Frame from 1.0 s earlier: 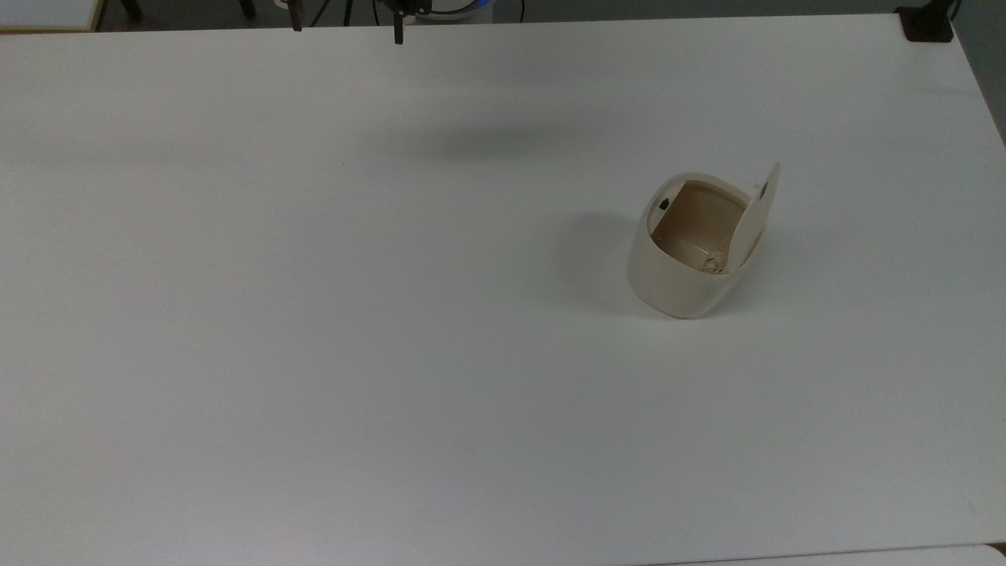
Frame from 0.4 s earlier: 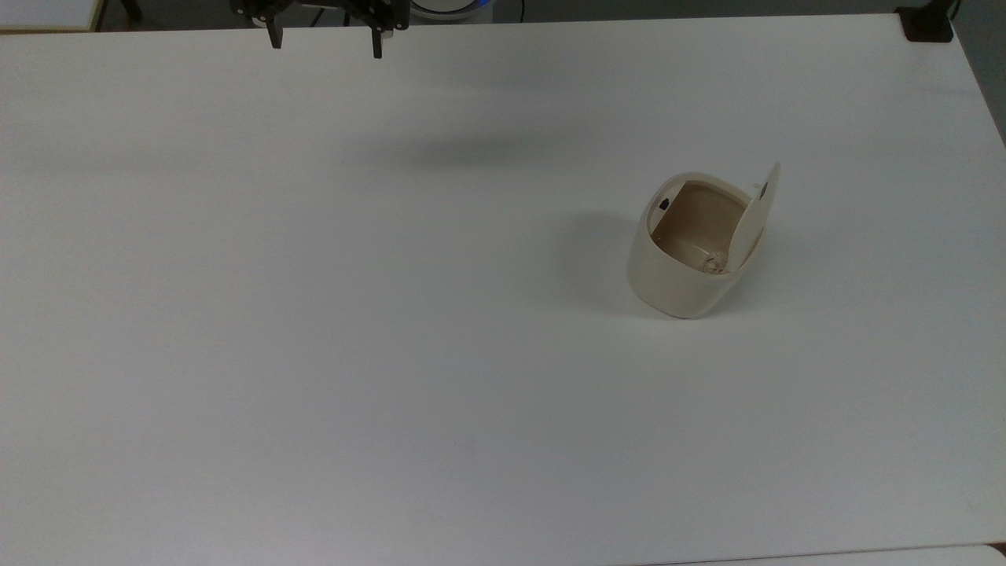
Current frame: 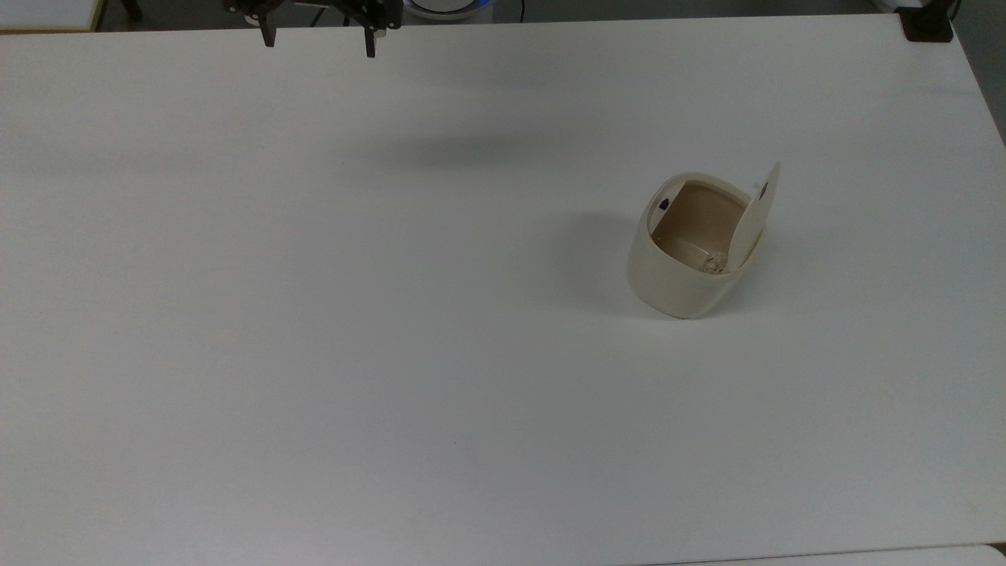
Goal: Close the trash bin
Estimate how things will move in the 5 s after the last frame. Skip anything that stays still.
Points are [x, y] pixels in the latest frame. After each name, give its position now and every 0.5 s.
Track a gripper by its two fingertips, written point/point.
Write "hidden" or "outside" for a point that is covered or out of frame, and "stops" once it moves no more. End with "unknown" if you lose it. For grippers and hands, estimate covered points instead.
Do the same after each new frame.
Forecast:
beige trash bin lid: [753, 217] [753, 217] [753, 217] [753, 217] [753, 217] [753, 217] [753, 217] [753, 217] [746, 217] [719, 218] [708, 220]
gripper: [279, 38]/[369, 49] [295, 46]/[384, 54] [304, 56]/[378, 57] [437, 76]/[450, 69] [580, 84]/[580, 83] [725, 108]/[726, 107] [783, 174]/[783, 174] [797, 203]/[797, 202] [772, 202]/[772, 201] [709, 191]/[709, 190] [704, 192]/[704, 191]

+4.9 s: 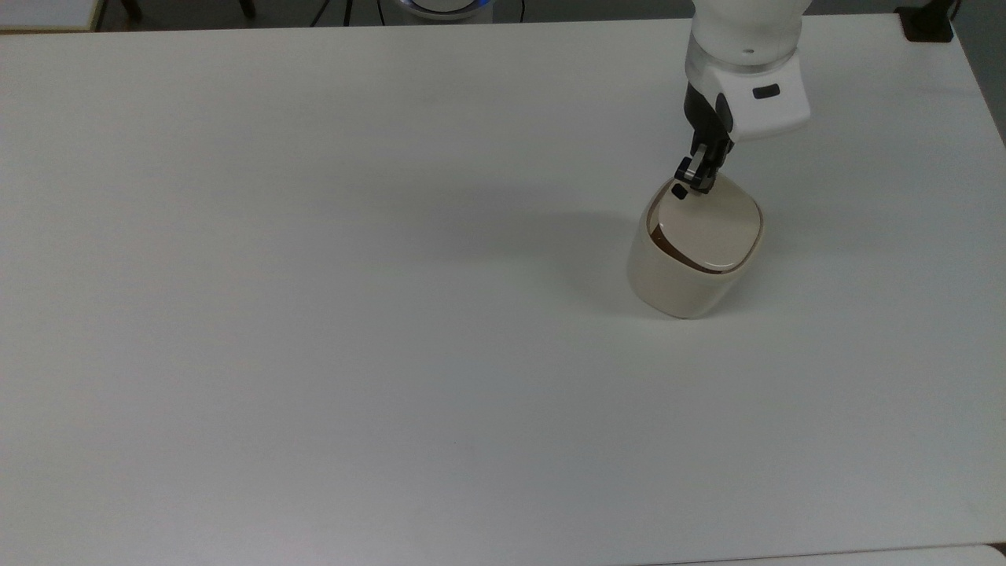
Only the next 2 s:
gripper: [704, 191]/[705, 190] [693, 197]/[694, 196] [692, 197]/[693, 197] [682, 164]/[682, 163] [499, 134]/[546, 106]

